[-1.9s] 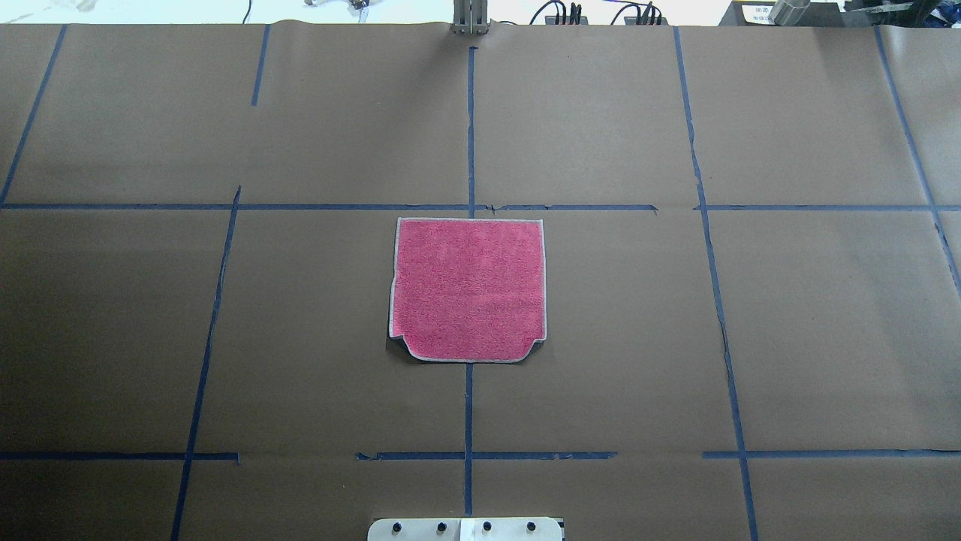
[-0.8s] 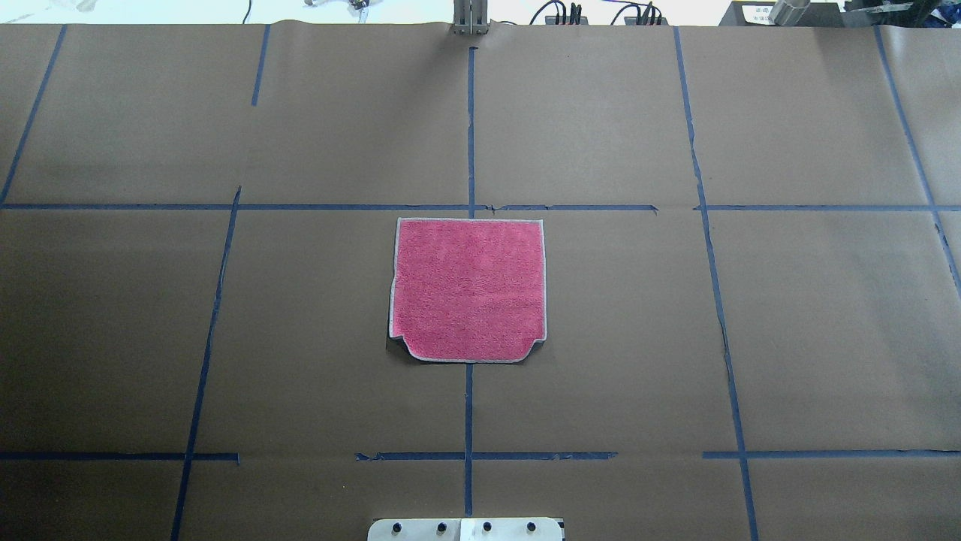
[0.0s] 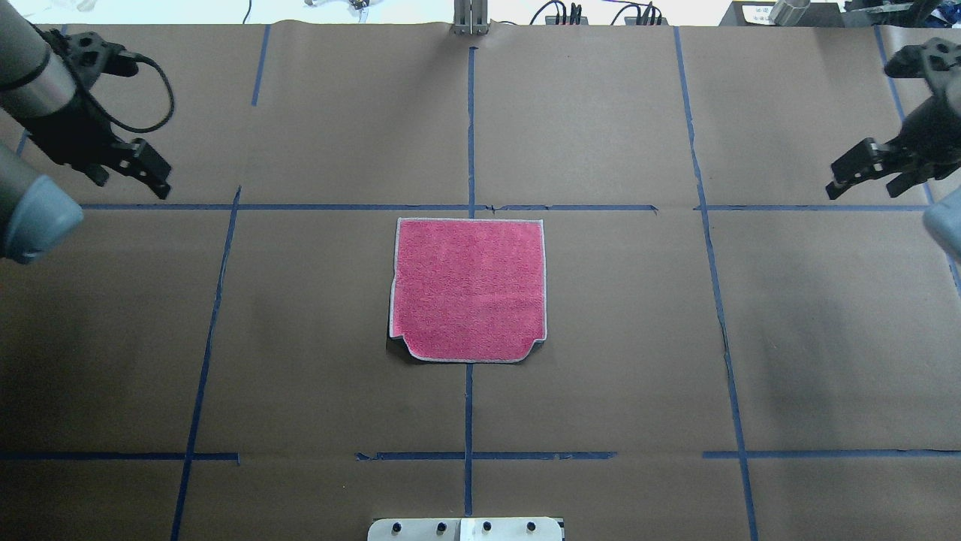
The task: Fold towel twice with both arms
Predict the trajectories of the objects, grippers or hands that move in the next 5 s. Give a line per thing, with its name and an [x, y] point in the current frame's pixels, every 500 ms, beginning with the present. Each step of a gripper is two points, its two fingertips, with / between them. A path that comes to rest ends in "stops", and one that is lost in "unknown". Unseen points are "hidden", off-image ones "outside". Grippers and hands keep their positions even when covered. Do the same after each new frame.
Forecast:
robot's left gripper: [105, 182]/[162, 194] [222, 225]/[283, 223] [302, 294]/[363, 277] [335, 342]/[395, 319] [355, 356]/[411, 329] [370, 351]/[422, 322] [366, 345]/[417, 316] [360, 350]/[411, 322] [362, 354]/[412, 327] [369, 354]/[419, 327] [377, 352]/[417, 330]
robot's right gripper: [832, 196]/[888, 193] [697, 238]/[758, 245] [618, 289]/[677, 303] [548, 325]/[608, 345] [530, 317]/[588, 340] [535, 292]/[590, 316] [524, 288]/[576, 312] [529, 313]/[581, 337] [530, 333]/[582, 358] stops

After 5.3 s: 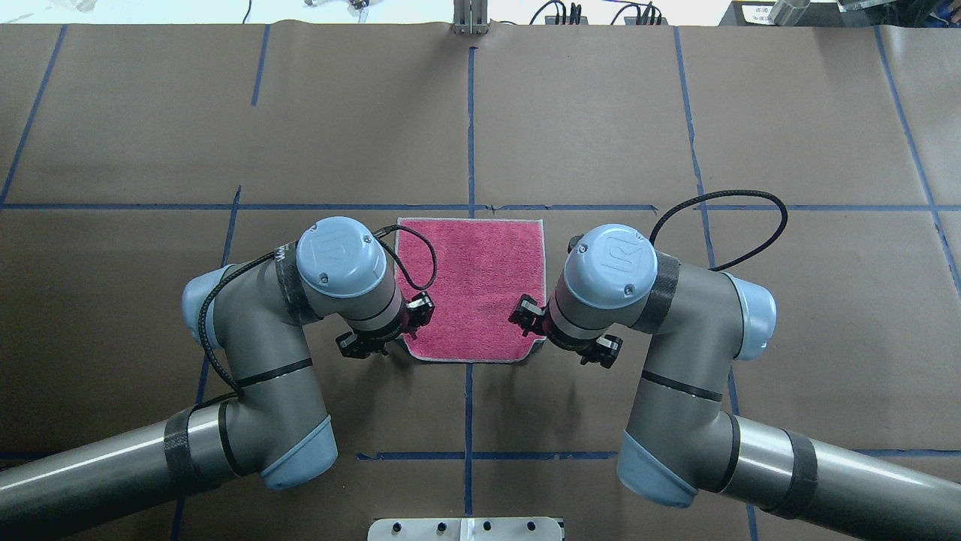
robot's left gripper: [384, 350]/[412, 334] [392, 346]/[410, 336] [397, 344]/[406, 339] stops
robot's right gripper: [528, 333]/[581, 358] [526, 331]/[579, 357] [526, 332]/[579, 357] [528, 336]/[581, 361] [515, 334]/[568, 359] [506, 331]/[557, 355] [502, 329]/[552, 353] [509, 329]/[558, 352] [512, 333]/[554, 353] [518, 337]/[547, 351] [529, 343]/[536, 347]

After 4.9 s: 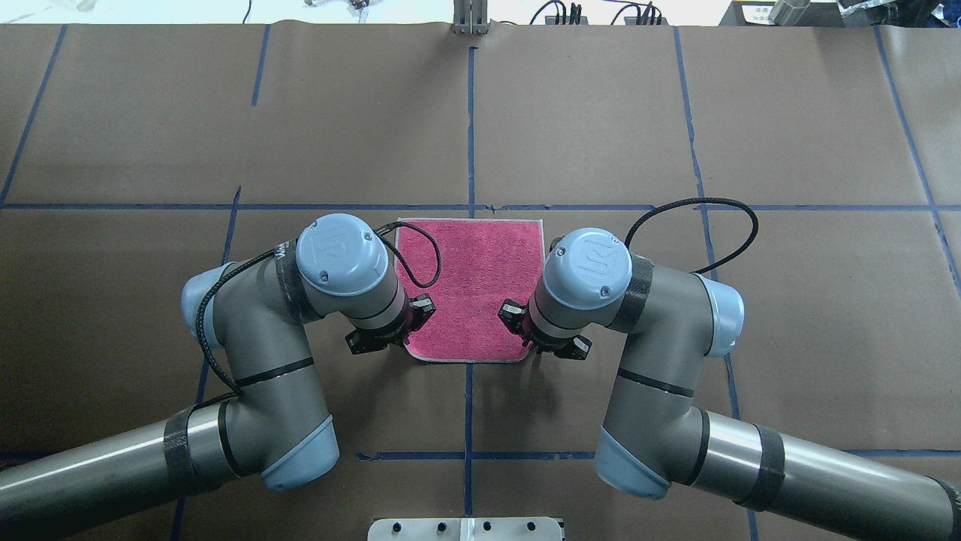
pink and grey towel: [468, 289] [468, 289] [468, 289] [464, 296] [458, 307] [458, 299] [458, 287] [458, 282] stops
robot's left gripper: [402, 340]/[403, 340] [402, 340]/[403, 340] [404, 337]/[405, 337] [396, 345]/[397, 344] [389, 356]/[390, 356] [393, 351]/[394, 350] [386, 323]/[387, 322] [387, 306]/[387, 306] [390, 296]/[390, 295] [387, 284]/[388, 283] [391, 272]/[392, 272]
robot's right gripper: [526, 341]/[540, 348] [534, 346]/[534, 346] [534, 343]/[534, 343] [530, 344]/[530, 344] [529, 352]/[529, 352] [539, 328]/[539, 328] [540, 311]/[540, 311] [530, 298]/[530, 298] [529, 281]/[529, 281] [527, 268]/[527, 269] [529, 261]/[529, 261]

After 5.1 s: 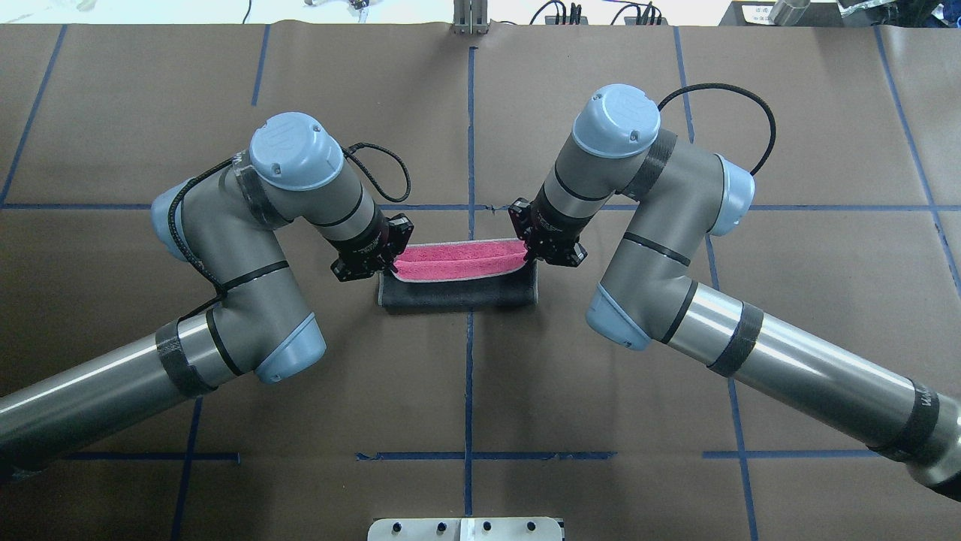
robot's left gripper: [391, 271]/[392, 271] [390, 268]/[395, 265] [374, 264]/[407, 239] [344, 239]/[391, 208] [327, 244]/[376, 222] [336, 283]/[384, 270] [352, 308]/[398, 303] [355, 310]/[397, 305] [361, 310]/[392, 306] [368, 308]/[398, 304] [374, 305]/[400, 302]
robot's right gripper: [529, 260]/[530, 260] [528, 255]/[530, 257] [520, 224]/[547, 245] [555, 150]/[597, 185] [624, 142]/[671, 172] [655, 161]/[704, 185] [669, 160]/[718, 184] [733, 163]/[784, 180] [791, 163]/[843, 175] stops

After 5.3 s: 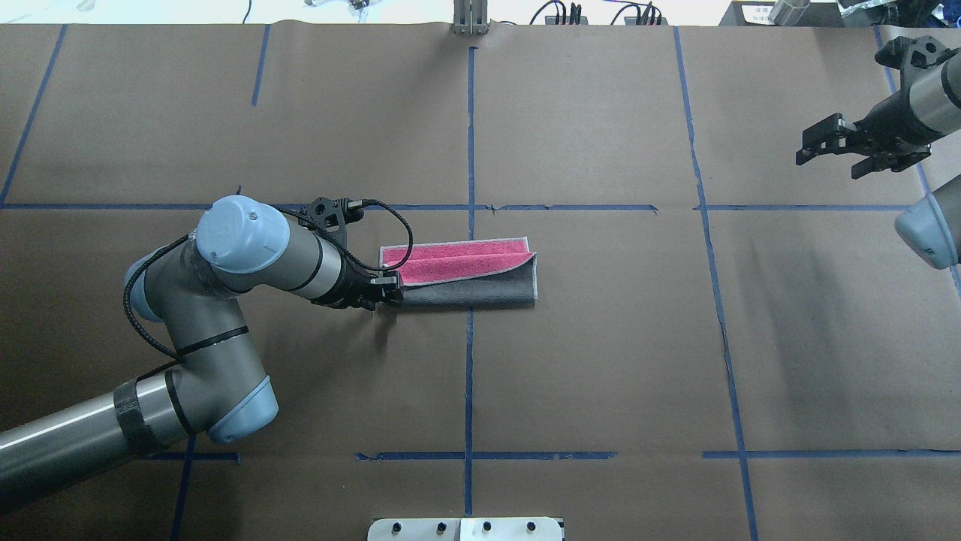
pink and grey towel: [458, 275] [459, 275] [459, 275] [461, 272] [474, 271] [483, 269] [494, 269] [503, 269] hidden [503, 269] [503, 270]
robot's left gripper: [375, 305]/[400, 301] [384, 297]/[402, 295] [390, 294]/[395, 293] [393, 282]/[394, 282] [417, 266]/[418, 266] [443, 251]/[444, 251] [490, 240]/[491, 240] [522, 268]/[523, 268] [522, 273]/[523, 273] [525, 272]/[526, 272] [539, 279]/[542, 281]
robot's right gripper: [797, 161]/[849, 173] [800, 160]/[851, 173] [802, 158]/[854, 171] [805, 156]/[856, 170] [811, 151]/[863, 166] stops

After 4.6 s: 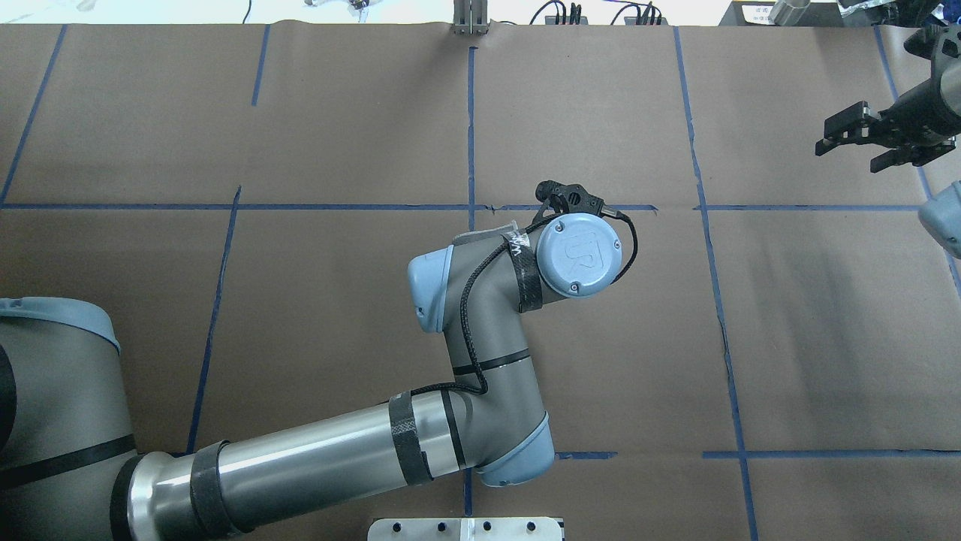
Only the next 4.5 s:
robot's left gripper: [527, 273]/[528, 273] [539, 278]/[545, 281] [515, 249]/[563, 268] [407, 208]/[467, 223] [246, 146]/[307, 161] [33, 100]/[93, 115] outside outside outside outside
robot's right gripper: [817, 152]/[868, 167] [819, 151]/[870, 166] [820, 150]/[872, 165] [821, 144]/[872, 159] [852, 136]/[905, 143] [932, 126]/outside outside outside outside outside

